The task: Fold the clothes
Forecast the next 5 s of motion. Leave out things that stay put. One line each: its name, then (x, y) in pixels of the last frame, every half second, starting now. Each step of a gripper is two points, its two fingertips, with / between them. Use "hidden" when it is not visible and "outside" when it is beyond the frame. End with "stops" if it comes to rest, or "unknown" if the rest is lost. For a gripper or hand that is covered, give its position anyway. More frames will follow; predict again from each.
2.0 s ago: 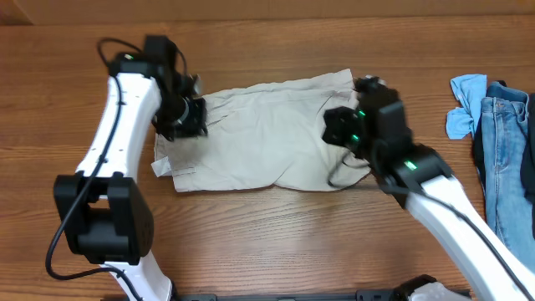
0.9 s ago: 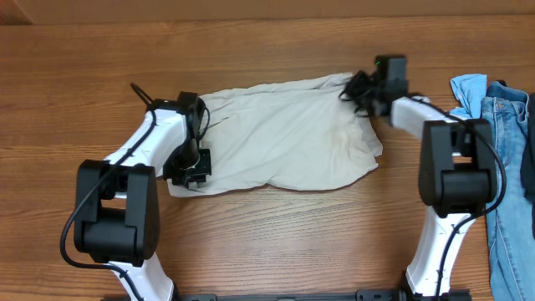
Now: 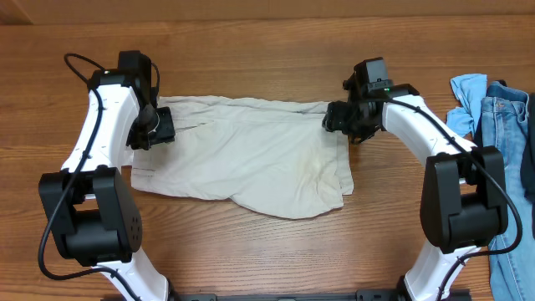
beige shorts: (249, 152) (249, 152) (253, 148) (257, 144) (259, 142) (259, 142) (257, 142) (253, 142) (253, 142) (249, 140) (249, 140)
robot's left gripper: (152, 146)/(169, 142) (152, 150)/(169, 146) (151, 147)/(170, 142) (154, 155)/(176, 150) (166, 164)/(173, 162) (167, 167)/(172, 166) (164, 170)/(169, 169) (175, 109)/(188, 110) (202, 119)/(207, 120) (192, 118)/(197, 117) (192, 118)/(198, 117)
robot's right gripper: (325, 124)/(345, 128) (328, 125)/(329, 125) (351, 99)/(351, 99) (349, 115)/(350, 115) (344, 102)/(345, 102) (321, 102)/(321, 102) (335, 82)/(340, 86) (340, 144)/(360, 155) (352, 170)/(352, 170) (345, 170)/(363, 176) (344, 170)/(346, 171)

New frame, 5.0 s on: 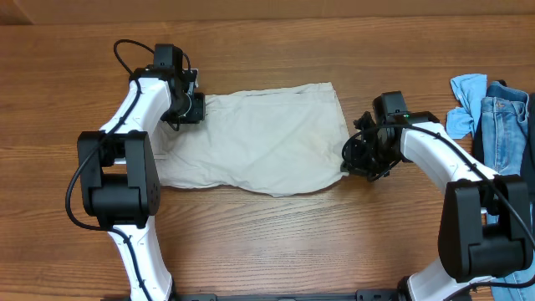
beige shorts: (249, 140) (249, 138) (249, 138) (248, 141) (244, 147) (244, 147) (244, 147) (248, 146) (251, 157) (180, 154) (204, 159)
robot's left gripper: (192, 118)/(198, 117) (191, 118)/(198, 118) (188, 120)/(201, 119) (188, 120)/(201, 119) (176, 134)/(190, 133) (105, 144)/(134, 128) (126, 191)/(151, 168) (143, 170)/(164, 157) (150, 175)/(151, 175) (128, 112)/(130, 112) (215, 129)/(223, 130)
robot's right gripper: (344, 170)/(346, 171) (361, 178)/(375, 183) (343, 132)/(344, 132) (337, 152)/(337, 152) (368, 157)/(382, 163) (356, 146)/(379, 155) (356, 149)/(379, 157) stops

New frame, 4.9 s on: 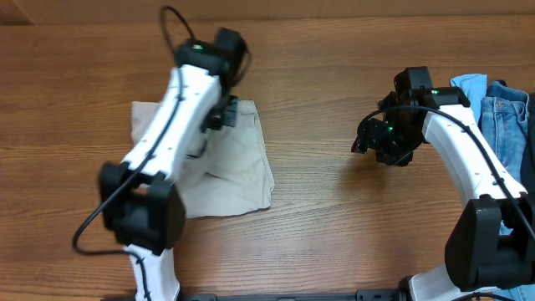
beige shorts: (204, 159) (206, 159) (207, 159) (207, 159) (208, 159) (216, 156) (241, 150) (245, 148) (244, 149) (249, 150) (254, 150)
robot's left gripper: (207, 126)/(209, 126) (192, 106)/(228, 107) (191, 139)/(224, 135) (215, 140)/(215, 140) (209, 136)/(228, 134) (215, 123)/(216, 123) (267, 143)/(267, 143) (242, 127)/(282, 133) (193, 132)/(209, 131) (203, 152)/(215, 151) (198, 155)/(212, 154)
robot's right gripper: (353, 151)/(376, 159) (353, 151)/(377, 160) (353, 152)/(377, 160) (353, 153)/(377, 162) (353, 153)/(377, 162) (353, 154)/(377, 162) (353, 154)/(377, 162) (336, 134)/(352, 141) (257, 144)/(264, 144) (288, 168)/(288, 168) (264, 98)/(265, 98)

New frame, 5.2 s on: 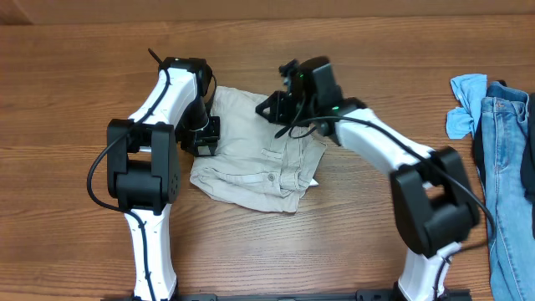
beige shorts: (254, 150) (254, 150) (258, 152) (264, 154) (270, 155) (205, 146) (111, 147) (91, 142) (95, 118) (100, 117) (100, 117)
robot's left gripper: (198, 155)/(212, 154) (199, 155)/(209, 154) (165, 131)/(204, 126) (194, 150)/(226, 144) (233, 156)/(234, 155) (159, 144)/(160, 143) (81, 178)/(82, 177) (79, 180)/(79, 178) (100, 159)/(94, 145) (100, 184)/(103, 169) (65, 128)/(65, 128)
robot's right gripper: (255, 114)/(255, 114) (293, 103)/(297, 105) (306, 112)/(314, 117) (317, 136)/(328, 140) (318, 137)/(329, 140) (318, 140)/(330, 143) (319, 143)/(330, 146) (319, 144)/(331, 148) (320, 147)/(333, 151) (320, 149)/(333, 154) (320, 150)/(335, 155)

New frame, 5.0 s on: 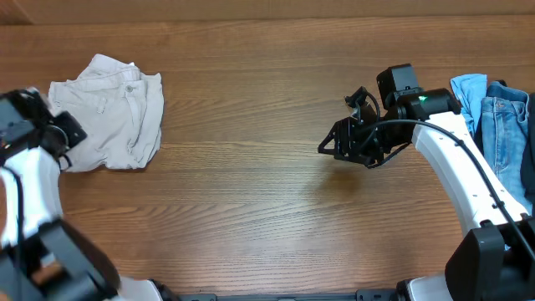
beige shorts: (100, 117) (98, 125) (87, 141) (83, 145) (83, 140) stops
robot's left gripper: (68, 131)/(68, 131) (76, 169)/(76, 169) (52, 180)/(58, 169) (109, 179)/(109, 179) (144, 160)/(144, 160) (118, 113)/(121, 111) (143, 124)/(161, 127) (128, 142)/(183, 145) (129, 138)/(183, 141) stops
robot's right gripper: (320, 151)/(335, 156) (321, 155)/(336, 161) (321, 157)/(337, 162) (324, 162)/(340, 168) (327, 163)/(343, 168) (329, 156)/(343, 160) (374, 135)/(420, 128) (381, 163)/(429, 156) (381, 165)/(429, 159) (383, 160)/(430, 154) (362, 204)/(401, 199)

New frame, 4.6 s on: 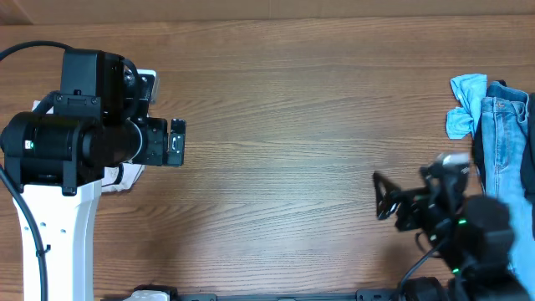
robot's left gripper: (129, 138)/(183, 141) (129, 138)/(183, 141) (129, 138)/(183, 141) (129, 138)/(183, 141) (133, 115)/(189, 122) (156, 178)/(203, 191) (175, 190)/(215, 204) stops
robot's right gripper: (373, 178)/(417, 172) (360, 207)/(398, 202) stops

